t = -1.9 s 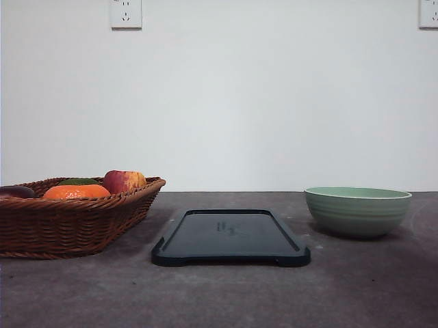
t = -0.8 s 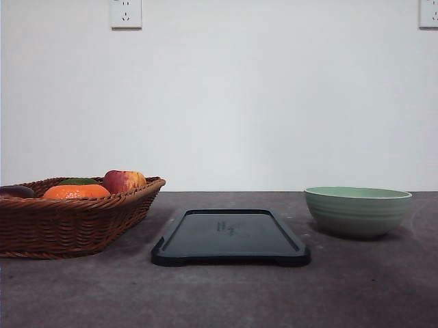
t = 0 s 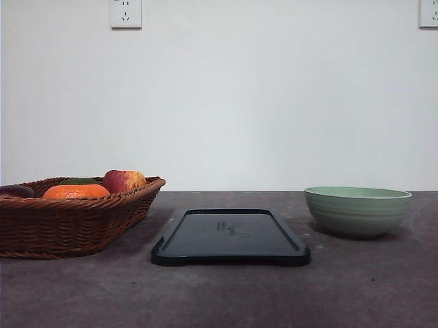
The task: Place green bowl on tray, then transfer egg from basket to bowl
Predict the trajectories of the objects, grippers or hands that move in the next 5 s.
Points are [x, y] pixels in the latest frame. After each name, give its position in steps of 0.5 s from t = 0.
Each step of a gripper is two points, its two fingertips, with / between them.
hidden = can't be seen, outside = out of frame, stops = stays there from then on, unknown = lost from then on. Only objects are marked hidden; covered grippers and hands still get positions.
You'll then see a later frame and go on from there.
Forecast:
green bowl: [358, 212] [358, 212] [358, 212] [358, 212] [360, 211] [364, 209] [323, 156] [259, 158] [229, 199] [223, 210] [223, 210]
robot's left gripper: outside outside/[8, 76] stops
robot's right gripper: outside [428, 100]/outside [431, 96]/outside [408, 128]/[437, 135] [395, 189]/[422, 195] [409, 216]/[409, 216] [377, 147]/[377, 147] [281, 149]/[281, 149] [263, 198]/[263, 198] [247, 192]/[268, 196] [240, 136]/[256, 139]

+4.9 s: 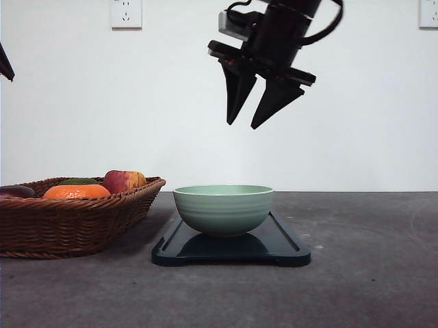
brown egg: hidden hidden hidden hidden hidden hidden hidden hidden [68, 141] [160, 106] [213, 156]
robot's left gripper: outside/[8, 77] outside/[5, 80] outside/[14, 79] [45, 90]/[72, 80] [70, 161]/[99, 157] [65, 202]/[94, 200] [63, 220]/[91, 219] [69, 220]/[84, 219] [68, 149]/[83, 148] [167, 97]/[180, 91] [222, 162]/[235, 158]
robot's right gripper: [232, 127]/[248, 131] [295, 132]/[313, 136] [362, 115]/[382, 120] [357, 107]/[377, 112] [357, 107]/[377, 112] [357, 107]/[377, 112] [357, 107]/[377, 112] [357, 107]/[377, 112] [357, 107]/[377, 112] [358, 108]/[379, 114] [363, 115]/[384, 121]

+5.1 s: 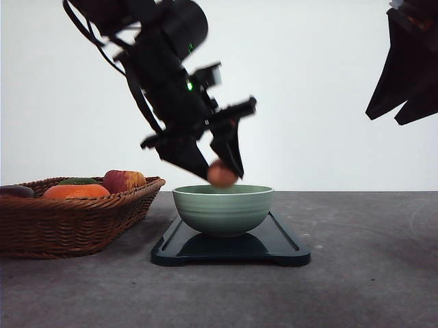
robot's left gripper: [227, 177]/[240, 173] [228, 219]/[243, 216] [222, 214]/[250, 208] [216, 163]/[243, 156] [148, 131]/[174, 122] [28, 143]/[58, 132] [5, 138]/[5, 138] [5, 138]/[5, 138] outside outside outside
robot's right gripper: [365, 117]/[386, 123] [366, 119]/[387, 124] [366, 119]/[387, 124] [367, 120]/[388, 126] [369, 122]/[390, 127] [368, 122]/[389, 127] [380, 127]/[382, 127] [378, 125]/[380, 125] stops

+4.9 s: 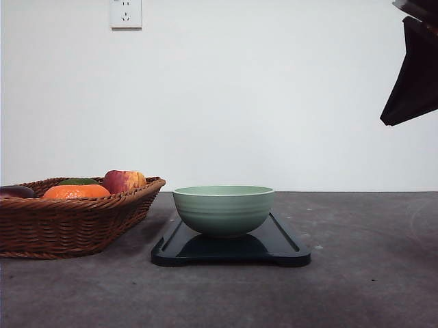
robot's right gripper: [378, 124]/[379, 124] [378, 123]/[379, 124] [414, 92]/[416, 92] outside outside stops

